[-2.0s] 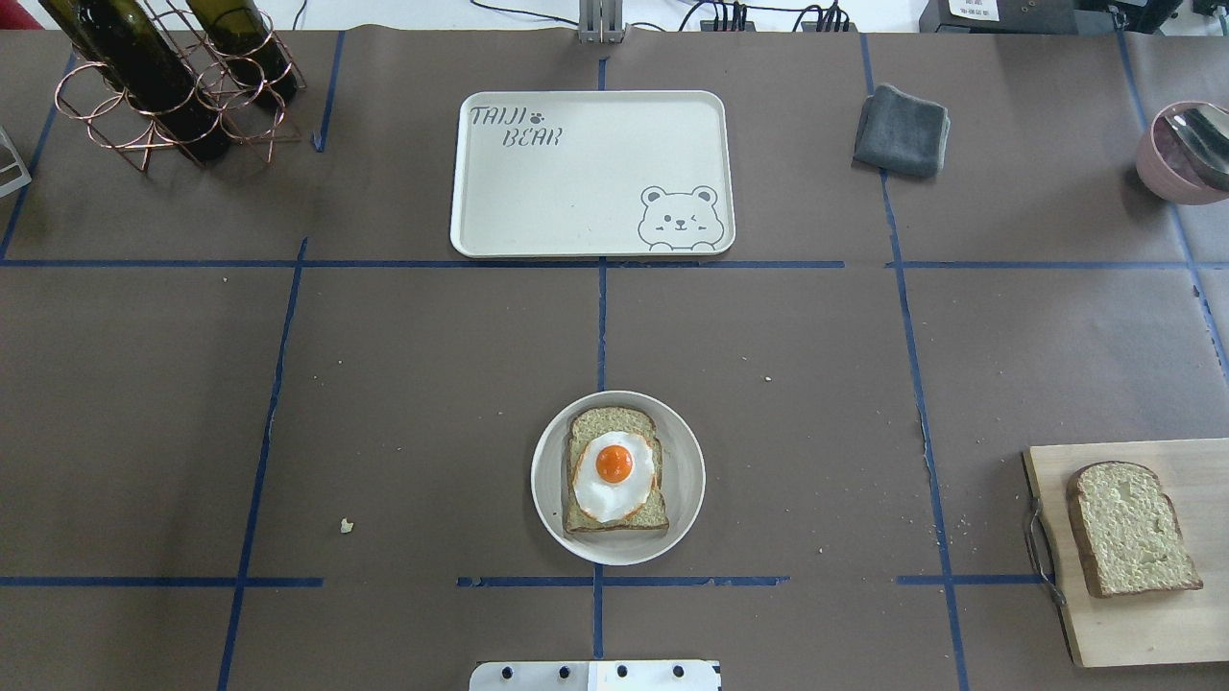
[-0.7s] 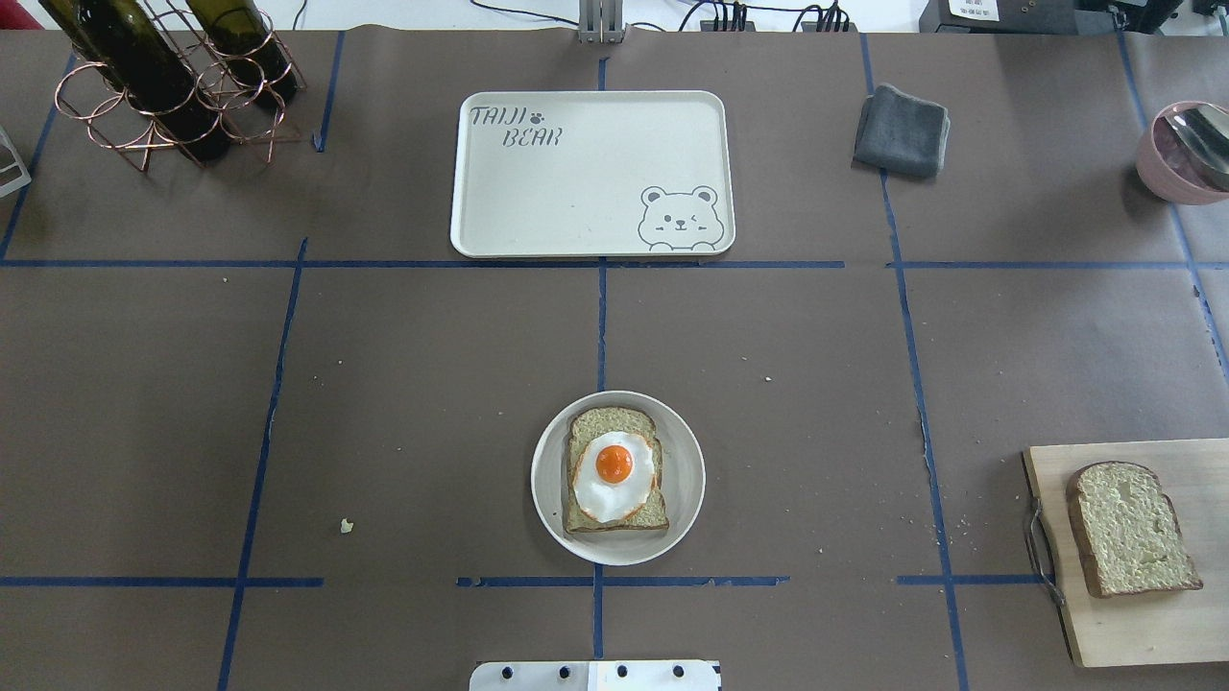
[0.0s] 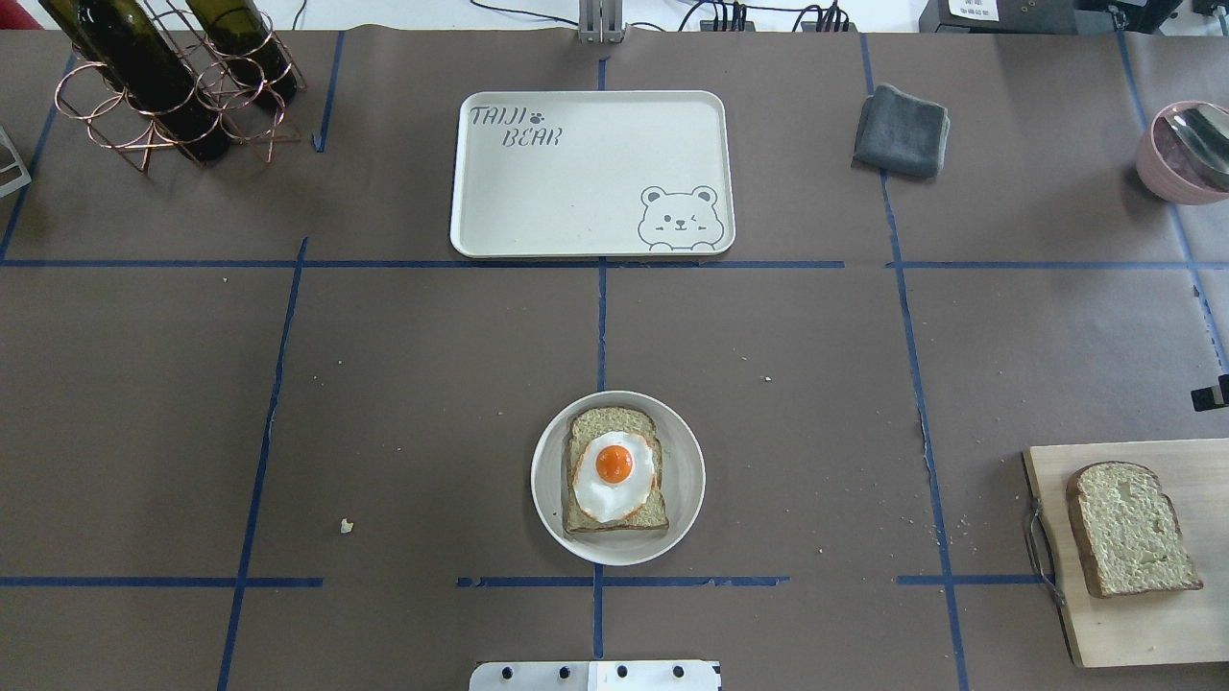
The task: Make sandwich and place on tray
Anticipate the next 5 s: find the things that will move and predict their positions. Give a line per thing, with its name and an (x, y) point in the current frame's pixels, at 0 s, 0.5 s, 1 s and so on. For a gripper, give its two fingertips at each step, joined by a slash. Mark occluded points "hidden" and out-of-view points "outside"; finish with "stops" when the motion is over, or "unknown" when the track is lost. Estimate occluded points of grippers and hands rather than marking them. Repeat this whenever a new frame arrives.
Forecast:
plain bread slice: (1131, 528) (1131, 528) (1131, 528) (1131, 528) (1131, 528) (1127, 530) (1106, 531) (1006, 462) (819, 441) (643, 434) (607, 452)
robot's left gripper: outside (9, 133)/(56, 168) (97, 152)/(145, 177) (136, 163)/(190, 184) stops
robot's right gripper: (1192, 397)/outside (1172, 448)/outside (1145, 495)/(1214, 492) (1145, 516)/(1208, 512) (1148, 529)/(1190, 526) (1161, 530)/(1168, 530) (1137, 519)/(1142, 518) (1056, 461)/(1059, 462) (863, 385)/(867, 386) (685, 431)/(689, 432) (643, 453)/(647, 453)

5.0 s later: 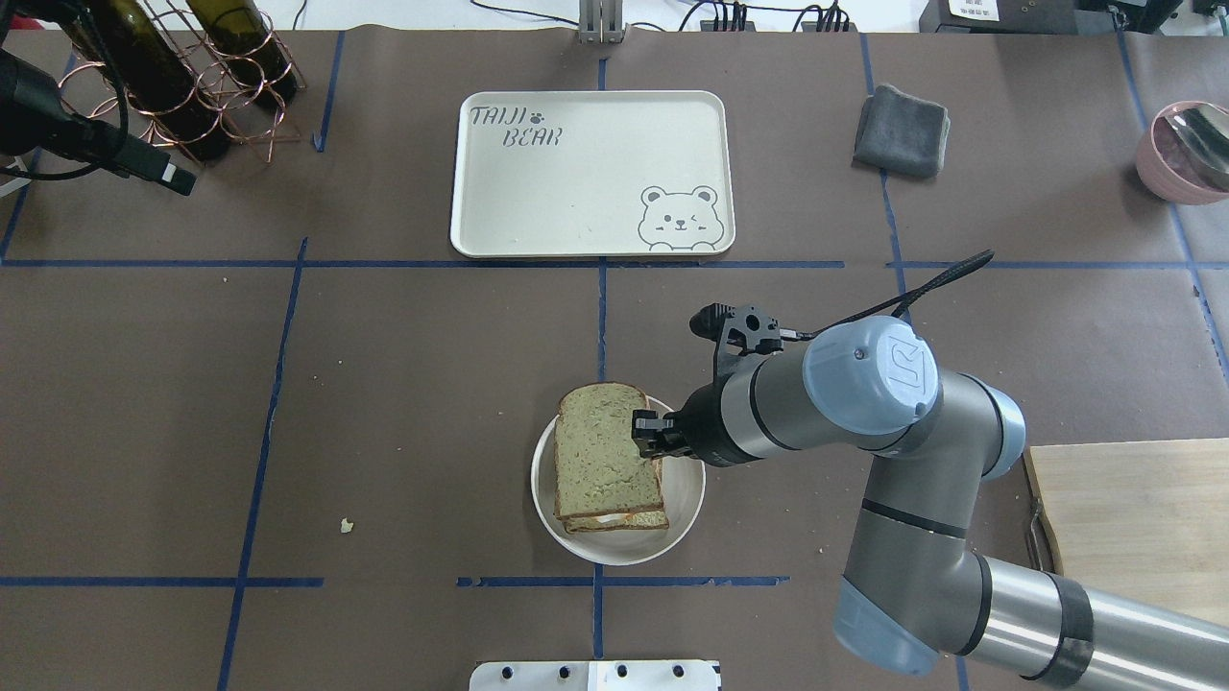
plain bread slice: (607, 451) (612, 459) (614, 463) (614, 463) (614, 463) (614, 463) (614, 463) (613, 464) (620, 468) (637, 449) (643, 380)
round white plate: (618, 478) (618, 478) (618, 478) (618, 478) (618, 478) (618, 478) (618, 478) (617, 478) (623, 482) (638, 464) (644, 396)
bread slice with egg topping: (614, 470) (614, 470) (614, 470) (614, 470) (614, 470) (614, 470) (614, 470) (613, 470) (619, 475) (635, 458) (642, 393)
robot's left gripper: (134, 171)/(190, 187) (135, 172)/(191, 189) (187, 195)/(248, 207) (304, 275)/(371, 282) (421, 363)/(489, 365) (486, 448)/(531, 448) (512, 478)/(547, 478) (527, 490)/(547, 490) (536, 491)/(545, 491) (559, 471)/(563, 471) (568, 422)/(571, 421)
robot's right gripper: (643, 451)/(647, 452) (649, 460)/(653, 461) (651, 447)/(697, 454) (716, 393)/(793, 398) (808, 327)/(885, 319) (885, 295)/(961, 281) (915, 290)/(991, 274) (920, 287)/(996, 271) (921, 285)/(997, 270) (948, 280)/(1025, 265) (1019, 269)/(1095, 254)

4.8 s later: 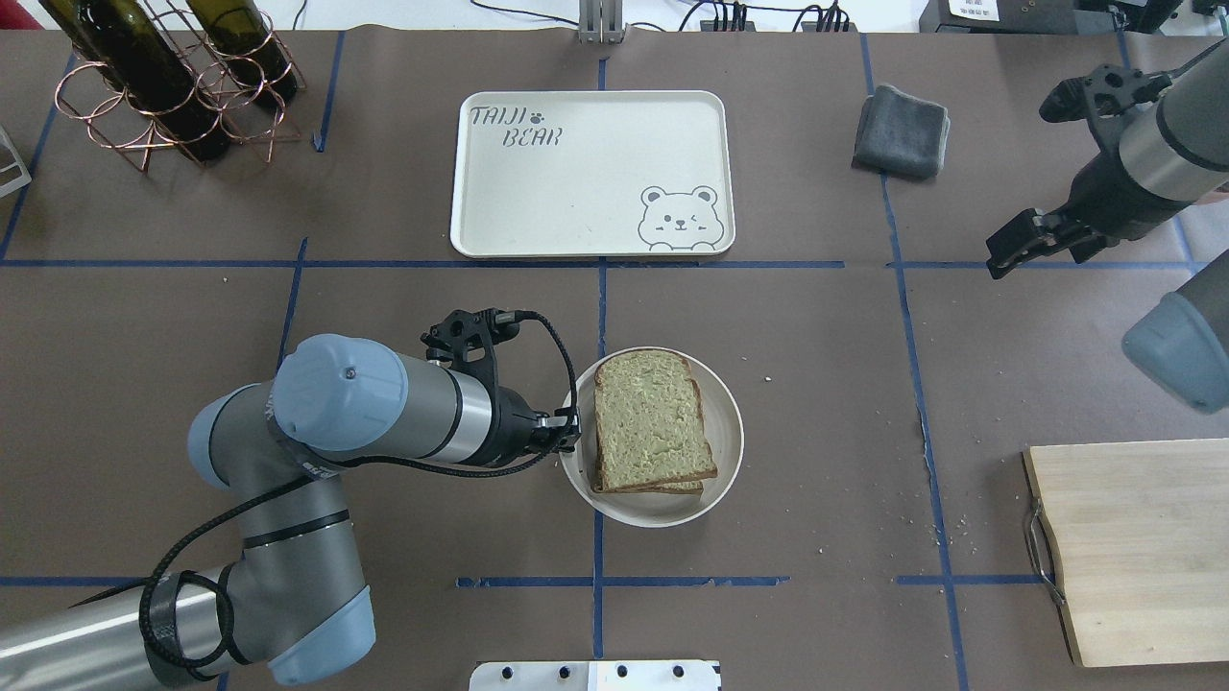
plain bread slice: (651, 420) (627, 307) (622, 213) (602, 155) (587, 147) stops
round white plate: (651, 436) (631, 322) (627, 229) (606, 170) (588, 162) stops
bread slice with egg topping: (649, 432) (629, 322) (625, 231) (605, 174) (589, 166) stops
robot's left gripper: (568, 446)/(572, 445) (552, 356)/(555, 354) (564, 250)/(567, 247) (537, 212)/(539, 209) (531, 207)/(533, 204) (531, 212)/(550, 188) (469, 235)/(524, 194) (342, 208)/(416, 196) (163, 154)/(240, 173) outside outside
robot's right gripper: (990, 273)/(1066, 258) (1098, 262)/(1174, 243) outside outside outside outside outside outside outside outside outside

